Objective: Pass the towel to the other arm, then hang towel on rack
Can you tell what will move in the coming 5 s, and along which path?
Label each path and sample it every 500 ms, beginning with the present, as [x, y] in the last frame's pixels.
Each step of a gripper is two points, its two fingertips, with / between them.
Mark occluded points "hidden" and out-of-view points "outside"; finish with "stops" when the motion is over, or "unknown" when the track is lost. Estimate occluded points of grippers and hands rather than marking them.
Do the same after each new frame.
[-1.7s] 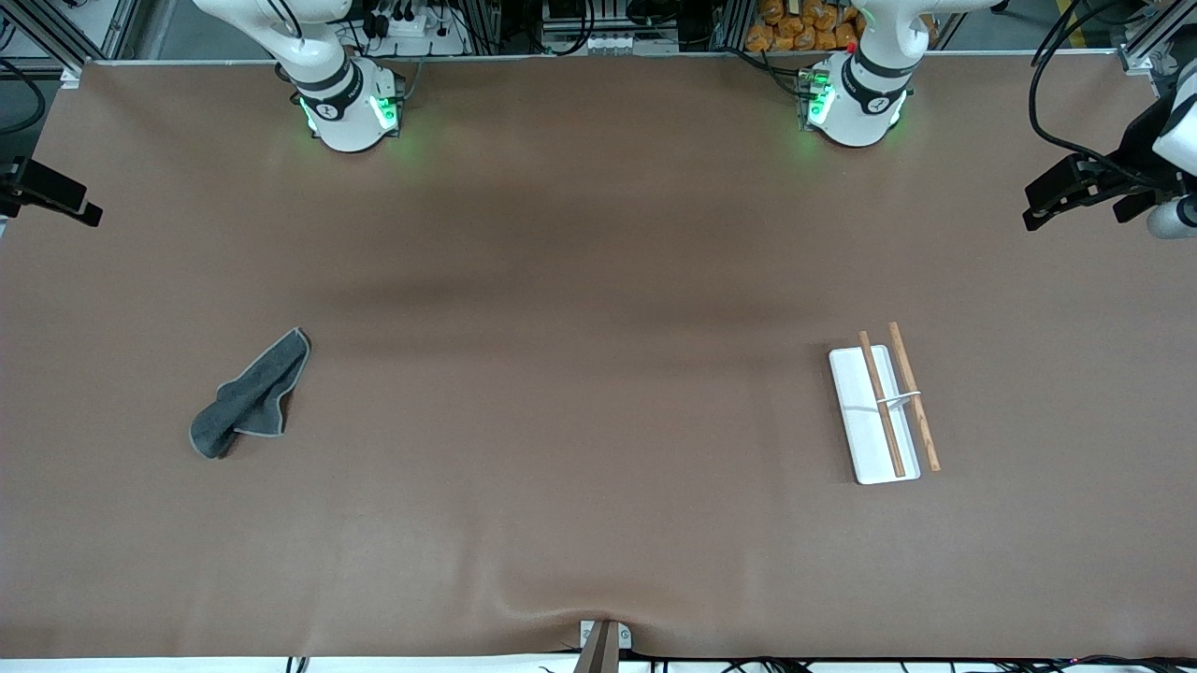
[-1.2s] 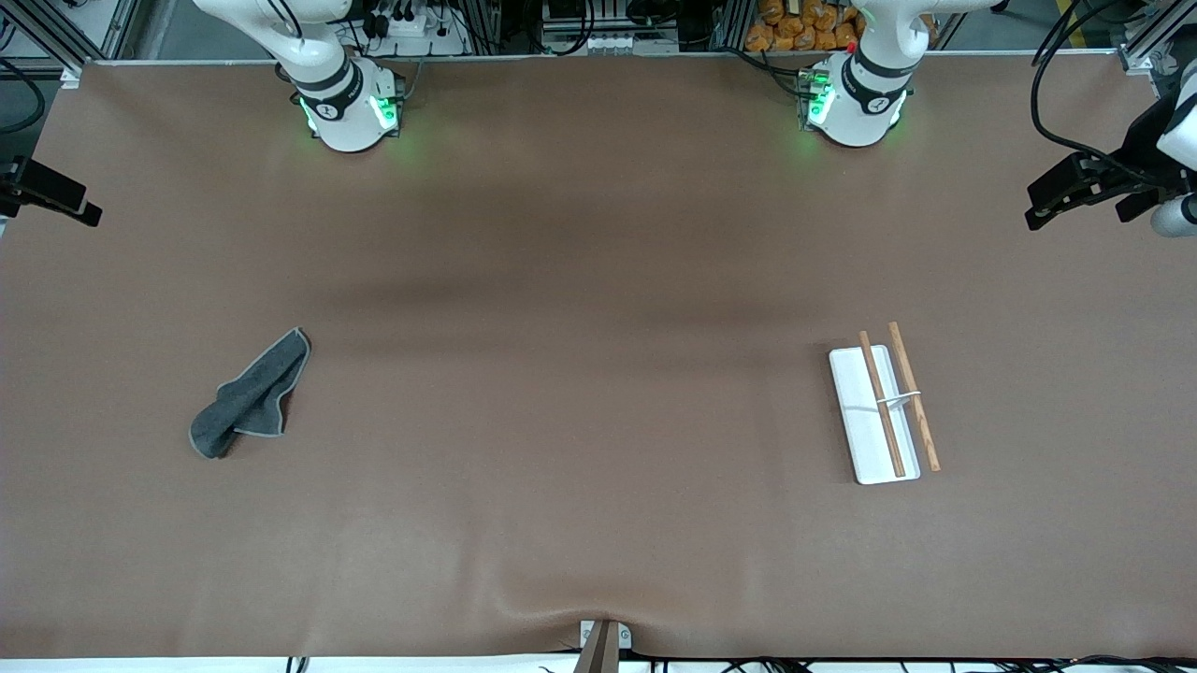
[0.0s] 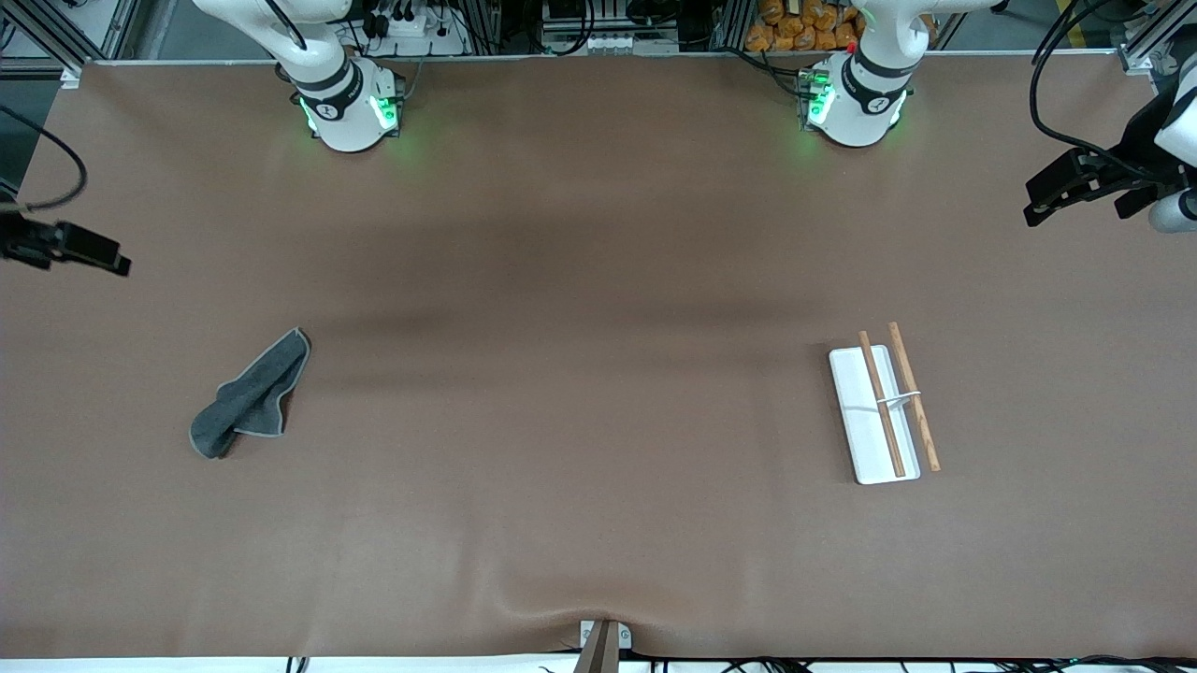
dark grey towel: [252, 396] [252, 396] [252, 396] [252, 396] [252, 396] [252, 396] [243, 403] [222, 418] [210, 431] [336, 412] [462, 393]
robot's right gripper: [53, 262]/[125, 269] [93, 325]/[160, 330] [129, 383]/[190, 389] [128, 417]/[175, 430] [165, 425]/[205, 440] [184, 420]/[224, 432] [200, 421]/[221, 427] [210, 426]/[211, 426] [185, 434]/[187, 434] [291, 433]/[292, 433] [451, 415]/[452, 415]

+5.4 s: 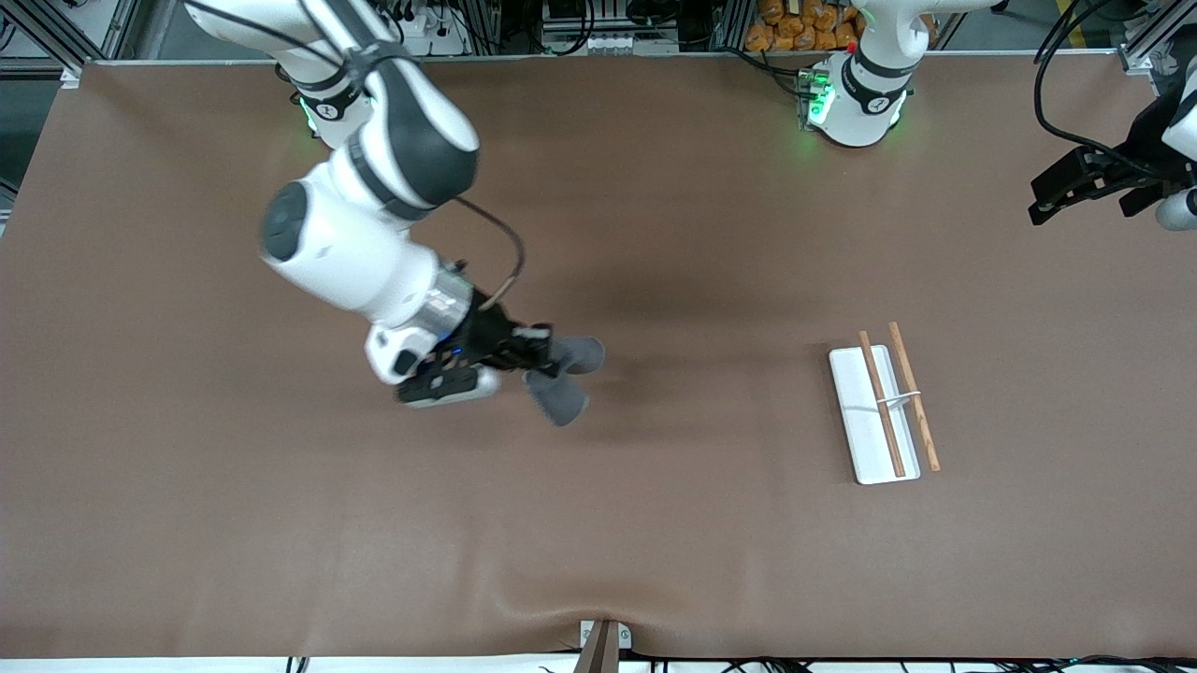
dark grey towel: [561, 378] [634, 353] [679, 329] [693, 315] [704, 304] [709, 298] [708, 297] [706, 298] [704, 299] [705, 300] [719, 311]
robot's left gripper: [1035, 219]/[1119, 210] [1021, 221]/[1103, 214] [973, 228]/[1043, 220] [890, 296]/[944, 276] [823, 336]/[873, 310] [780, 348]/[827, 320] [739, 320]/[776, 295] [719, 310]/[747, 288] [710, 316]/[733, 292] [713, 308]/[721, 299] [734, 322]/[735, 321]
robot's right gripper: [554, 372]/[555, 371] [640, 333]/[642, 332] [675, 315]/[677, 314] [699, 294]/[701, 295] [707, 288]/[708, 289] stops

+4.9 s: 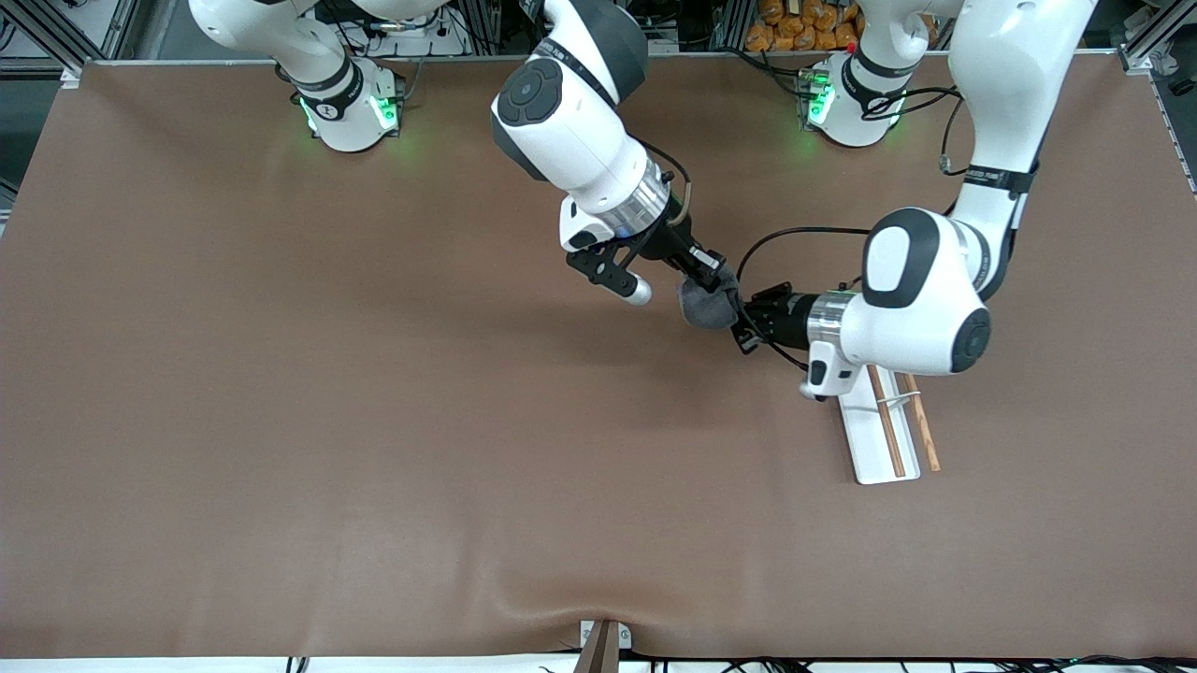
dark grey towel: [709, 301] [746, 340] [806, 353] [807, 376] [808, 400] [816, 408] [829, 408] [844, 406] [866, 400] [878, 396] [886, 397]
robot's left gripper: [722, 313]/[723, 312] [786, 323]/[787, 322] [847, 335]/[848, 335] [860, 349]/[861, 349] [843, 387]/[845, 387] [841, 401]/[843, 401] [856, 402]/[858, 402] [891, 402]/[893, 401] [914, 395]/[916, 395] [952, 393]/[954, 392] [951, 390]/[967, 387]
robot's right gripper: [712, 286]/[714, 286] [694, 284]/[721, 296] [675, 283]/[723, 305] [599, 303]/[654, 322] [401, 330]/[462, 336] [232, 334]/[299, 334] [71, 290]/[142, 286] [62, 232]/[134, 233] [61, 232]/[137, 234] [35, 227]/[114, 229] [16, 228]/[95, 232]

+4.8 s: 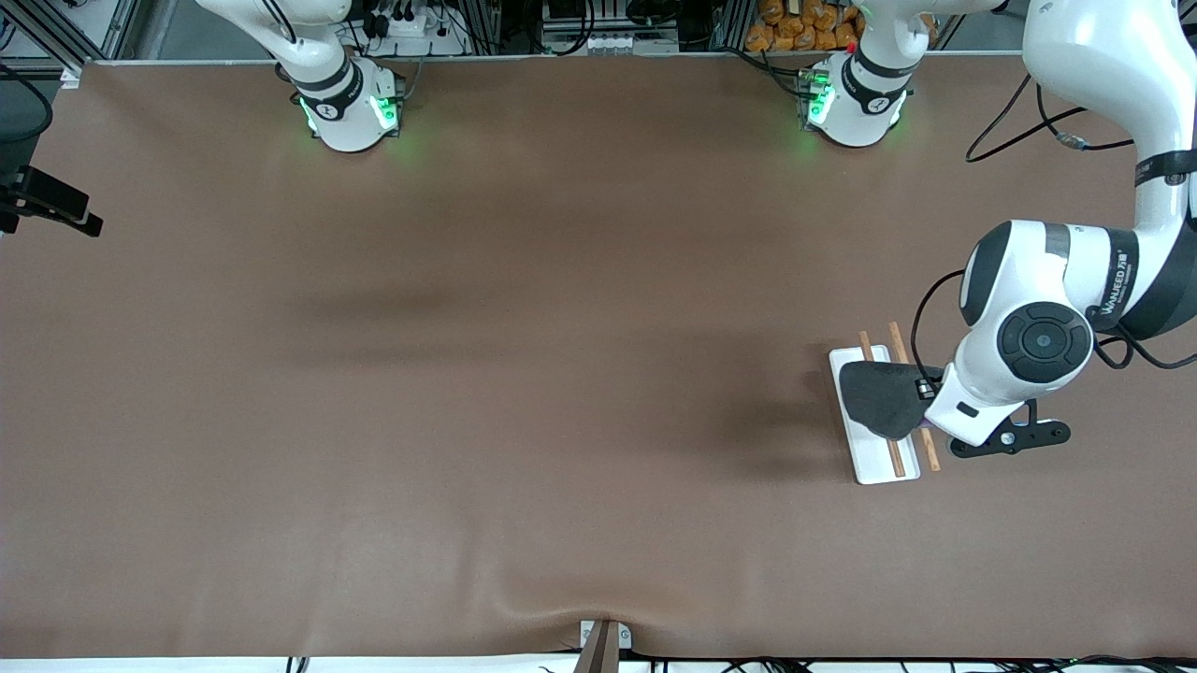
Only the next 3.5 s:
robot's left gripper: [955, 390]/[956, 390] [957, 390]/[976, 386] [950, 395]/[997, 385] [982, 377]/[1060, 364] [1009, 319]/[1094, 306] [1012, 283]/[1095, 273] [1006, 274]/[1089, 266] [1010, 260]/[1092, 256]

